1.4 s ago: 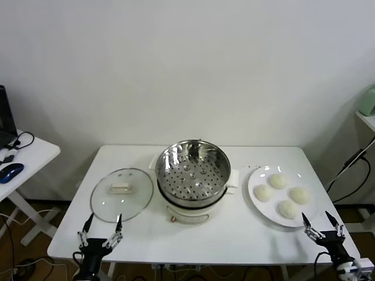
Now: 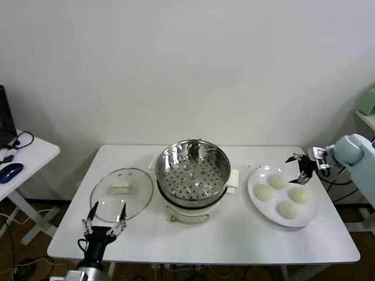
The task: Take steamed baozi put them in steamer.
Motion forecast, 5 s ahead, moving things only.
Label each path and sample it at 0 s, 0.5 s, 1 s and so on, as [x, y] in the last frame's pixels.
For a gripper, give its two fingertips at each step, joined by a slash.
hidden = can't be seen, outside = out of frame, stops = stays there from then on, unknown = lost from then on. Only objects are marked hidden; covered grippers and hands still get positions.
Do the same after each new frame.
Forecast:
white baozi: [278, 181] [278, 181] [278, 181] [278, 181] [277, 180] [277, 164] [245, 137] [211, 144] [197, 156] [197, 160] [197, 160]
robot's left gripper: [96, 204]/[123, 205] [94, 204]/[120, 205] [93, 204]/[119, 205] [92, 204]/[119, 205] [92, 205]/[118, 205] [91, 205]/[118, 205] [95, 206]/[122, 207] [93, 208]/[120, 208] [90, 210]/[117, 210] stops
robot's right gripper: [286, 164]/[290, 184] [280, 169]/[286, 186] [275, 172]/[282, 189] [273, 174]/[279, 191] [273, 174]/[278, 188] [269, 154]/[276, 168] [231, 131]/[245, 141] [192, 147]/[210, 152] [187, 159]/[205, 162] [188, 164]/[205, 166] [186, 162]/[207, 164]

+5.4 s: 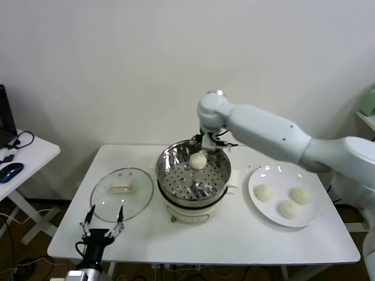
white baozi: [263, 193] [263, 193] [263, 193] [263, 193] [263, 193] [263, 192] [262, 184] [247, 163] [213, 139] [189, 153] [180, 166]
robot's left gripper: [93, 207]/[119, 208] [98, 204]/[125, 205] [98, 206]/[125, 208] [97, 209]/[123, 209] [97, 210]/[123, 210] [97, 210]/[123, 210] [97, 210]/[123, 210] [101, 206]/[127, 206] [103, 204]/[129, 205] [101, 205]/[128, 206] [102, 207]/[128, 209]
robot's right gripper: [199, 148]/[220, 154] [242, 147]/[257, 164] [263, 167]/[272, 186] [263, 180]/[270, 199] [259, 184]/[265, 202] [259, 186]/[264, 202] [259, 182]/[263, 197] [247, 145]/[250, 160] [208, 127]/[209, 143] [180, 154]/[182, 170] [177, 163]/[178, 178]

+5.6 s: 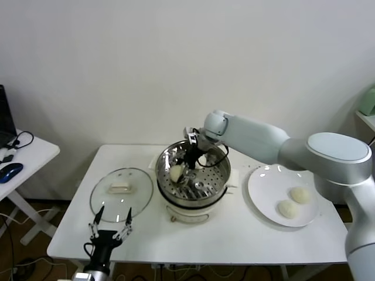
white baozi: [288, 209] [288, 209] [288, 209] [288, 209] [288, 209] [288, 209] [288, 209] [286, 203] [280, 187] [256, 165] [221, 155]
robot's right gripper: [175, 169]/[177, 184] [176, 166]/[178, 184] [194, 149]/[199, 168] [250, 152]/[259, 173] [285, 183]/[295, 204] [289, 194]/[298, 215] [283, 199]/[292, 220] [282, 202]/[289, 218] [277, 191]/[285, 207] [249, 149]/[265, 161] [207, 157]/[227, 162]

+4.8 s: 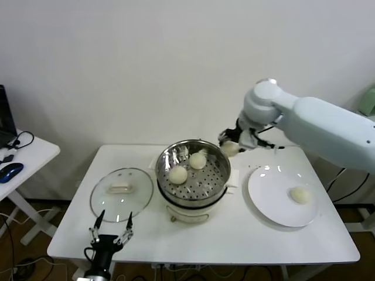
white baozi: [230, 148] [208, 171] [198, 187] stops
robot's left gripper: [103, 212]/[129, 213] [103, 215]/[129, 216] [103, 220]/[129, 221] [103, 218]/[129, 220] [103, 218]/[129, 219] [102, 218]/[129, 219] [102, 215]/[128, 217] [103, 210]/[129, 211] [104, 207]/[130, 209] [104, 209]/[130, 211] [106, 211]/[132, 213]
robot's right gripper: [219, 149]/[238, 156] [192, 176]/[212, 178] [188, 192]/[208, 192] [189, 195]/[209, 193] [189, 196]/[209, 195] [188, 191]/[212, 190] [192, 174]/[216, 176] [233, 151]/[251, 168] [281, 161]/[292, 181] [300, 178]/[309, 198] [300, 185]/[307, 204]

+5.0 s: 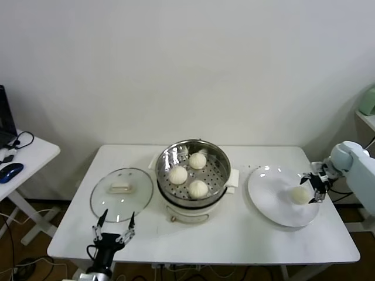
white baozi: [300, 195] [300, 195] [300, 194] [294, 181] [269, 160] [235, 145] [213, 155] [213, 161] [213, 168] [213, 173] [213, 175]
robot's left gripper: [106, 211]/[131, 213] [106, 212]/[132, 214] [106, 212]/[132, 214] [106, 210]/[132, 212] [111, 203]/[137, 205] [119, 197]/[145, 199] [119, 195]/[145, 197] stops
robot's right gripper: [300, 185]/[308, 204] [298, 187]/[305, 206] [296, 188]/[302, 203] [295, 180]/[299, 196] [269, 149]/[271, 163] [234, 140]/[237, 154] [209, 152]/[211, 166] [206, 167]/[209, 181] [211, 167]/[214, 182] [211, 167]/[215, 184] [209, 161]/[213, 178]

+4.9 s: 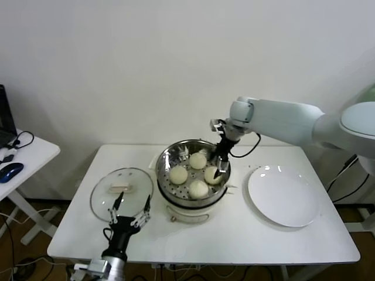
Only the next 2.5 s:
robot's left gripper: [122, 194]/[147, 197] [117, 191]/[143, 194] [111, 187]/[137, 190] [110, 189]/[136, 193] [103, 187]/[129, 190] [97, 187]/[123, 189]
robot's right gripper: [210, 163]/[214, 181] [205, 144]/[207, 163] [221, 127]/[217, 146] [246, 126]/[234, 143] [265, 134]/[246, 147] [287, 159]/[264, 164]

